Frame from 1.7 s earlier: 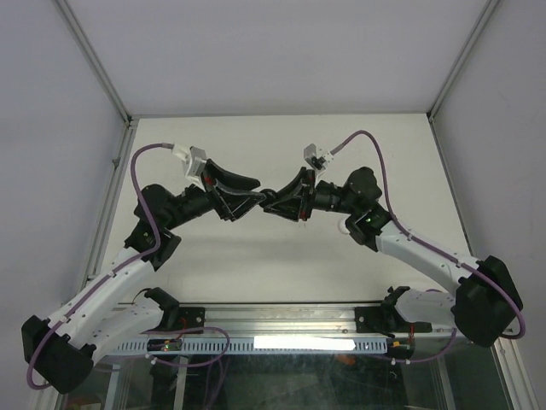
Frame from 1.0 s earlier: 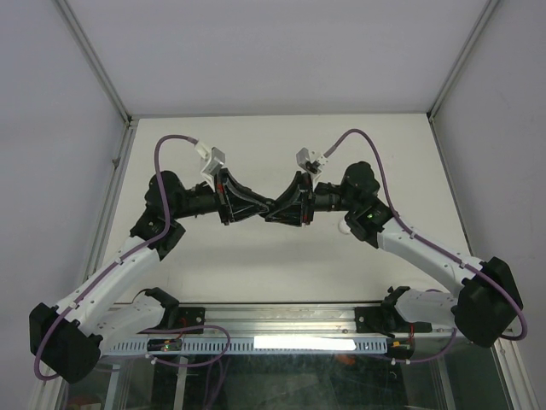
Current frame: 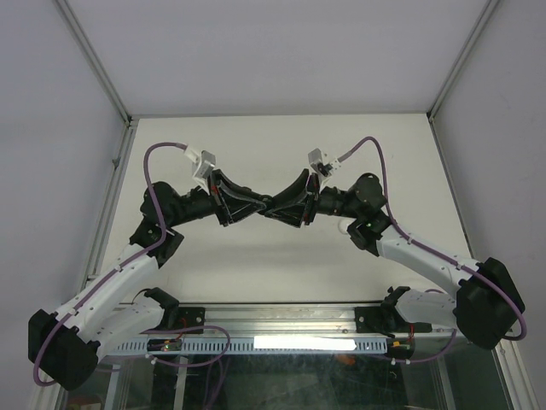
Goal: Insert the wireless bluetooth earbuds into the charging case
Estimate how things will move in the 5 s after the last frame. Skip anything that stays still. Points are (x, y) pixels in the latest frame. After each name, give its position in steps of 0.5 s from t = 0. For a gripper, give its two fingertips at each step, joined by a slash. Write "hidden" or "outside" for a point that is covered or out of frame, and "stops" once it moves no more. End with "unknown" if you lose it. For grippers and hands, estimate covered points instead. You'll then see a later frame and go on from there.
black round charging case: (266, 203) (266, 206) (265, 207) (265, 209) (263, 210) (263, 209) (268, 212) (282, 212) (292, 220) stops
robot's left gripper: (264, 199)/(265, 202) (265, 202)/(266, 206) (265, 203)/(266, 208) (264, 202)/(265, 209) (262, 197)/(266, 213) (258, 189)/(264, 200) (255, 184)/(263, 196) (232, 181)/(250, 183) (231, 190)/(252, 187) (233, 186)/(253, 184) (232, 189)/(250, 188)
robot's right gripper: (265, 212)/(265, 202) (262, 216)/(262, 210) (262, 218)/(262, 212) (261, 218)/(261, 212) (261, 220)/(261, 214) (262, 221)/(262, 214) (266, 221)/(267, 215) (280, 222)/(282, 216) (291, 230)/(293, 225) stops

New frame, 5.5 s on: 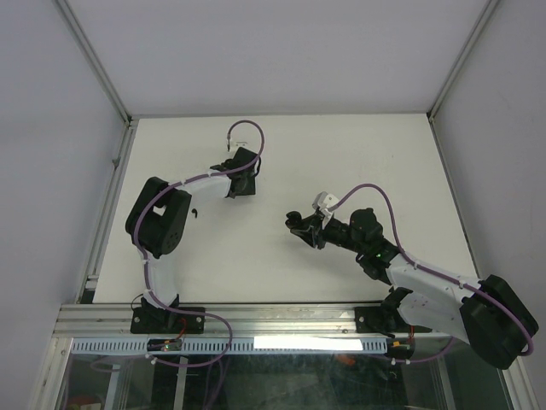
black round charging case: (293, 220) (293, 220) (293, 219) (291, 216) (290, 205) (288, 197) stops
black earbud: hidden (246, 191) (244, 193) (244, 193) (260, 184) (271, 185) hidden hidden hidden hidden hidden
robot's left gripper: (233, 191)/(247, 190) (240, 188)/(248, 188) (242, 188)/(246, 188) (239, 188)/(242, 188) (256, 172)/(260, 172) (262, 172)/(266, 173) (280, 185)/(284, 187) (284, 185)/(288, 187) (283, 185)/(287, 187) (285, 188)/(289, 190) (274, 190)/(292, 197)
robot's right gripper: (291, 229)/(294, 224) (291, 229)/(294, 224) (291, 229)/(294, 224) (289, 226)/(291, 221) (286, 211)/(289, 206) (284, 204)/(287, 199) stops

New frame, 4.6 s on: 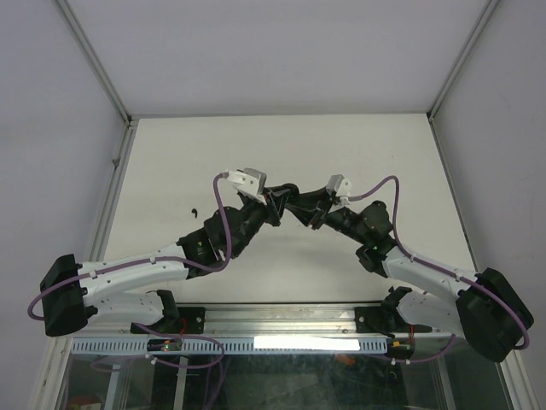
black round charging case: (290, 192) (290, 193) (296, 194) (299, 199) (301, 202) (302, 202) (303, 201) (304, 201) (303, 202) (302, 202) (299, 197)
black earbud: (195, 213) (195, 213) hidden hidden (195, 213) (195, 213) (196, 213) (198, 212) (207, 206) (226, 192) (251, 180)
robot's left gripper: (284, 188)/(289, 190) (272, 190)/(291, 196) (237, 184)/(260, 187) (200, 194)/(221, 190) (184, 210)/(198, 206) (189, 211)/(198, 208) (193, 212)/(198, 210) (194, 211)/(199, 209) (203, 209)/(207, 209) (223, 188)/(227, 188) (246, 174)/(249, 173)
robot's right gripper: (283, 202)/(286, 196) (285, 201)/(288, 196) (292, 202)/(295, 196) (294, 207)/(298, 202) (297, 209)/(301, 204) (298, 209)/(302, 204) (299, 208)/(303, 203) (300, 208)/(304, 203) (300, 210)/(304, 205) (299, 211)/(302, 206) (295, 205)/(298, 200)

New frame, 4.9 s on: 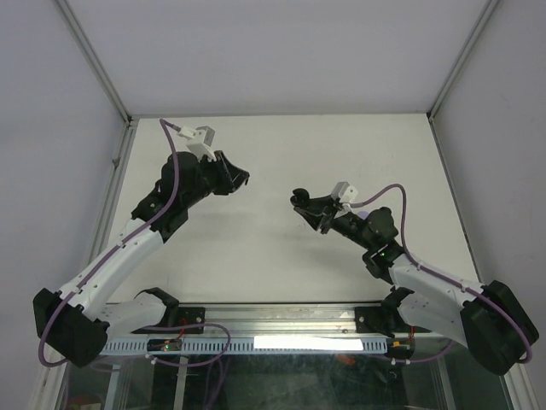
black earbud: (247, 179) (277, 186) hidden hidden hidden hidden hidden hidden hidden hidden hidden
robot's left gripper: (245, 174)/(248, 174) (275, 179)/(278, 180) (295, 183)/(298, 184) (299, 179)/(302, 180) (301, 182)/(304, 184) (295, 181)/(299, 183) (296, 184)/(299, 185) (295, 187)/(299, 188) (293, 190)/(301, 192) (296, 196)/(307, 200) (287, 188)/(302, 193)
robot's right gripper: (295, 206)/(299, 200) (294, 199)/(298, 194) (294, 195)/(298, 190) stops

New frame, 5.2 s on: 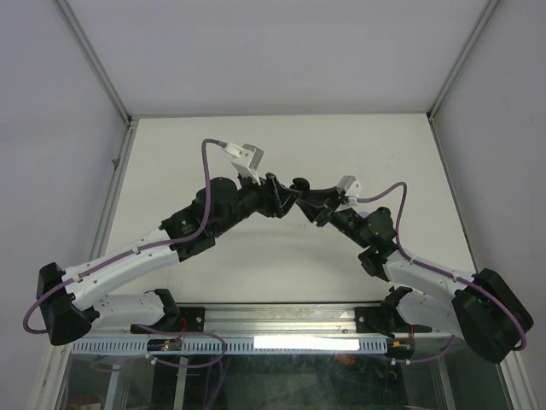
black round charging case: (299, 187) (299, 187) (299, 187) (298, 188) (295, 190) (290, 193) (286, 196) (290, 205) (308, 217) (322, 229) (324, 228)
robot's left gripper: (284, 186)/(299, 191) (291, 189)/(304, 195) (297, 194)/(308, 199) (300, 194)/(311, 200) (270, 173)/(284, 179) (284, 185)/(294, 193) (288, 187)/(294, 192) (283, 185)/(289, 193) (228, 166)/(250, 173) (191, 177)/(224, 179) (171, 172)/(206, 170)
robot's right gripper: (293, 195)/(297, 190) (293, 195)/(297, 190) (293, 195)/(297, 190) (293, 195)/(297, 190) (289, 201)/(292, 196) (283, 203)/(286, 197) (280, 204)/(282, 199) (279, 211)/(281, 207) (301, 219)/(304, 218) (318, 236)/(322, 236) (318, 230)/(332, 234)

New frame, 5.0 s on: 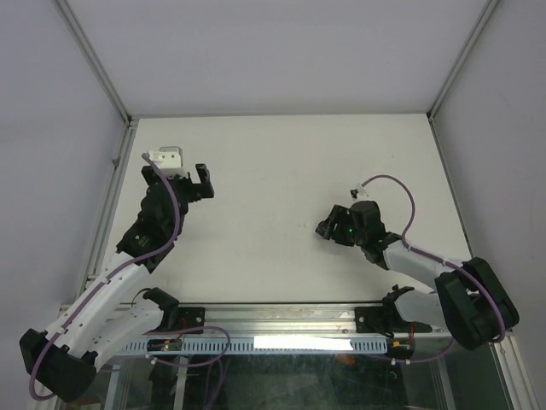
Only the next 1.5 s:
robot's left gripper: (172, 172)/(207, 170) (150, 183)/(183, 176) (148, 204)/(177, 198) (165, 216)/(192, 212)
robot's right gripper: (317, 230)/(331, 233) (336, 212)/(360, 215) (376, 209)/(408, 210) (383, 212)/(416, 215)

